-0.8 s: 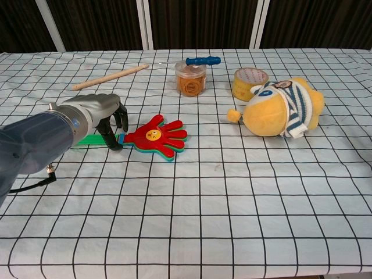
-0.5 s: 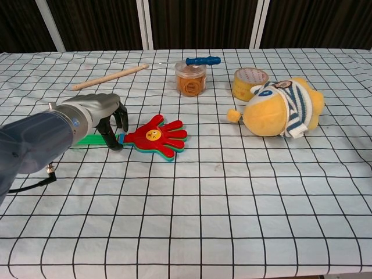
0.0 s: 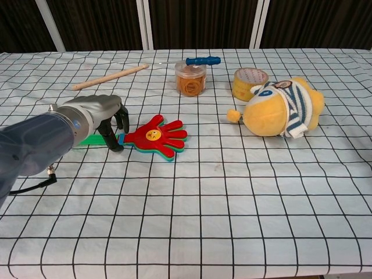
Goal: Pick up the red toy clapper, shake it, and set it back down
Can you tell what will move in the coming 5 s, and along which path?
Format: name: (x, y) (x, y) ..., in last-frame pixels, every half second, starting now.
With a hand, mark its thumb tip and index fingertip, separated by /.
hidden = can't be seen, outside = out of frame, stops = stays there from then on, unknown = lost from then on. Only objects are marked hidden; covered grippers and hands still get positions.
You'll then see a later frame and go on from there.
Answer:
red hand-shaped toy clapper with green handle: (133, 138) (133, 138) (136, 133) (143, 118) (157, 84) (158, 29) (122, 9) (90, 40) hidden (98, 15) (98, 8)
five-fingered robot hand: (121, 149)/(127, 132) (123, 150)/(127, 133) (127, 143)/(131, 127) (138, 128)/(139, 112) (155, 95)/(154, 77) (157, 43)/(150, 21) (121, 24)/(110, 2) (89, 54)/(84, 33) outside (98, 30)/(90, 3) (100, 15)/(89, 2)

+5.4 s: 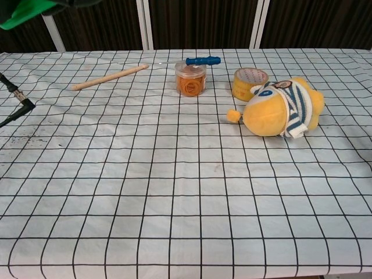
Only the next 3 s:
red hand-shaped toy clapper with green handle: (99, 1) (102, 17) (113, 81) (120, 109) (109, 128) (106, 139) (106, 139)
five-fingered robot hand: (101, 0)/(87, 0) (106, 22)/(98, 14) (111, 92)/(111, 75) (114, 117)/(121, 96) (90, 129)/(108, 85) (71, 130)/(91, 72) outside

